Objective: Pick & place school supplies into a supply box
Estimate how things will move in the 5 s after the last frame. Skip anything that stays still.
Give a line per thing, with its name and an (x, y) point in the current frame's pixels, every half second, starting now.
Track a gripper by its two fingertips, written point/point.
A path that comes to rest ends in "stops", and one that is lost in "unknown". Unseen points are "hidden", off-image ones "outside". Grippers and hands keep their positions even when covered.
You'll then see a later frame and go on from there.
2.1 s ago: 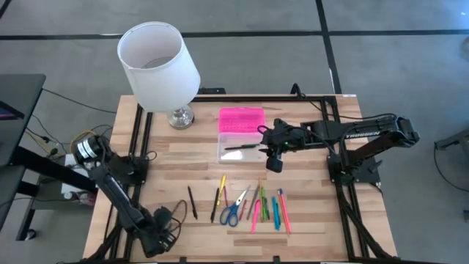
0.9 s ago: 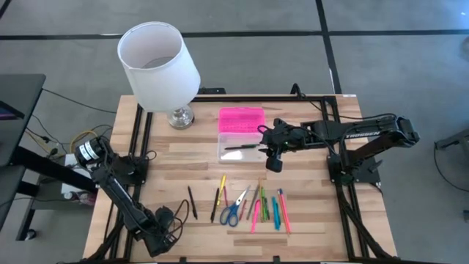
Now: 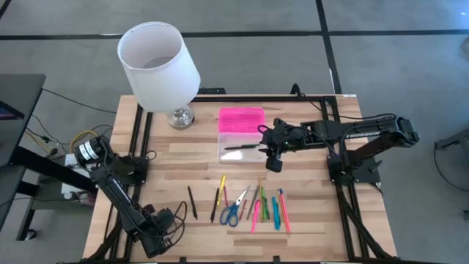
robot's left gripper: (166, 225)/(166, 226) (173, 216)/(174, 218) (177, 212)/(178, 214) (177, 213)/(177, 214) (179, 212)/(180, 213) (190, 200)/(190, 201) (218, 166)/(218, 167) (233, 138)/(233, 139) (235, 137)/(235, 138) (237, 140)/(237, 142) (239, 142)/(239, 150)
robot's right gripper: (259, 150)/(260, 144) (258, 149)/(259, 143) (258, 147)/(259, 141) (258, 147)/(259, 142) (258, 148)/(259, 142) (258, 153)/(259, 147) (258, 164)/(259, 158) (263, 173)/(264, 167) (263, 172)/(265, 167) (273, 175)/(276, 170) (283, 192)/(287, 188)

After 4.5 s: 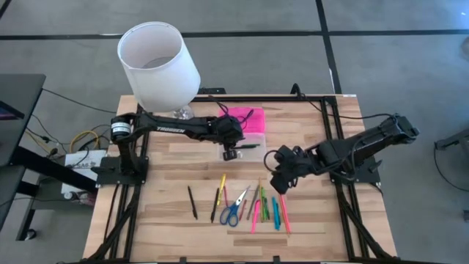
robot's left gripper: (237, 140)/(237, 142) (239, 142)/(239, 150) (237, 140)/(237, 148) (234, 143)/(235, 151) (235, 145)/(235, 154) (235, 151)/(235, 160) (235, 154)/(234, 163) (233, 152)/(233, 162) (231, 149)/(231, 159) (227, 148)/(227, 158) (227, 148)/(227, 158)
robot's right gripper: (273, 175)/(276, 170) (283, 192)/(287, 188) (283, 208)/(288, 205) (285, 210)/(290, 208) (285, 208)/(290, 206) (285, 208)/(290, 206) (292, 214)/(296, 212) (295, 214)/(296, 213) (296, 213)/(296, 213) (294, 212)/(294, 212) (291, 208)/(291, 208)

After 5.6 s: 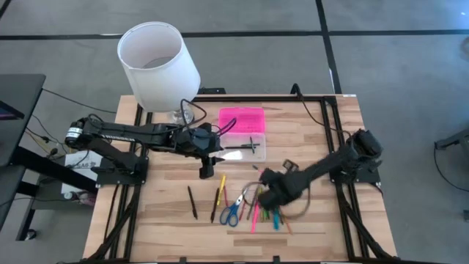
pink pen with blue tip: (270, 178) (248, 150) (245, 142) stops
robot's left gripper: (224, 150)/(225, 159) (217, 159)/(219, 168) (207, 154)/(211, 163) (207, 153)/(211, 161) (206, 152)/(210, 161) (205, 148)/(209, 156) (206, 174)/(206, 183) (197, 194)/(191, 201) (195, 198)/(190, 202) (196, 199)/(192, 203) (195, 200)/(195, 201)
robot's right gripper: (275, 179)/(275, 179) (255, 151)/(255, 151) (248, 142)/(248, 142) (247, 145)/(247, 145) (247, 148)/(249, 144) (242, 142)/(244, 137) (244, 148)/(246, 143) (249, 166)/(250, 160) (261, 168)/(263, 161) (272, 168)/(274, 162) (276, 170)/(278, 164)

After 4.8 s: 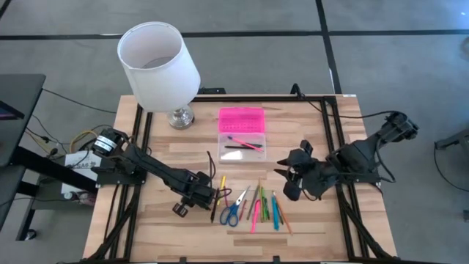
black pen: hidden hidden hidden (225, 149) (232, 146) (236, 146) (236, 150) (237, 156) stops
robot's left gripper: (196, 199)/(195, 202) (196, 198)/(195, 199) (192, 194)/(192, 195) (210, 169)/(210, 169) (232, 147)/(232, 147) (234, 141)/(235, 144) (235, 142)/(236, 148) (234, 140)/(235, 147) stops
robot's right gripper: (275, 170)/(277, 164) (278, 169)/(280, 163) (280, 168)/(283, 162) (281, 163)/(283, 157) (280, 161)/(283, 155) (280, 160)/(283, 155) (281, 168)/(285, 163) (278, 196)/(281, 192) (284, 216)/(288, 213) stops

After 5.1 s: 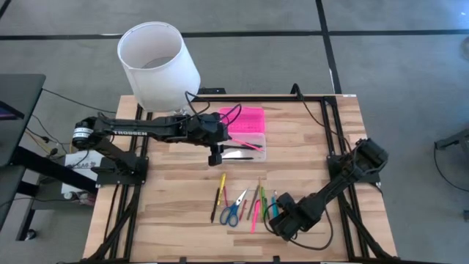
orange pencil: (284, 213) (285, 212) (285, 212) (288, 197) (283, 175) (270, 151) (256, 147) (249, 153) (247, 156) (243, 157) (243, 157)
robot's left gripper: (232, 139)/(232, 146) (230, 141)/(231, 149) (209, 153)/(209, 160) (205, 154)/(204, 161) (201, 164)/(201, 171) (202, 167)/(203, 174) (200, 165)/(203, 172) (200, 167)/(203, 173) (200, 167)/(203, 173) (201, 171)/(206, 176) (210, 193)/(215, 197)
robot's right gripper: (284, 220)/(289, 217) (289, 218)/(291, 217) (290, 216)/(290, 216) (293, 205)/(293, 204) (283, 171)/(283, 171) (261, 142)/(261, 142) (248, 143)/(249, 143) (248, 147)/(248, 146) (247, 148)/(249, 144) (253, 143)/(255, 139) (265, 151)/(267, 146)

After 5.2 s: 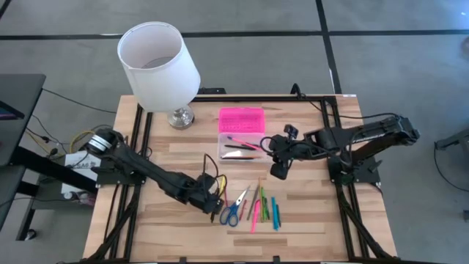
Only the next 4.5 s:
black pen: (215, 205) (215, 205) hidden hidden hidden hidden (206, 198) (205, 198) (205, 197) (206, 185)
robot's left gripper: (211, 199)/(216, 202) (213, 204)/(218, 208) (213, 209)/(219, 213) (204, 204)/(208, 208) (200, 199)/(203, 205) (203, 195)/(206, 200) (205, 191)/(208, 197) (204, 195)/(205, 197) (203, 195)/(204, 196) (203, 186)/(203, 187)
robot's right gripper: (268, 155)/(270, 149) (269, 156)/(271, 151) (269, 156)/(271, 151) (269, 157)/(270, 152) (270, 165)/(271, 160) (276, 175)/(278, 169) (284, 176)/(287, 171) stops

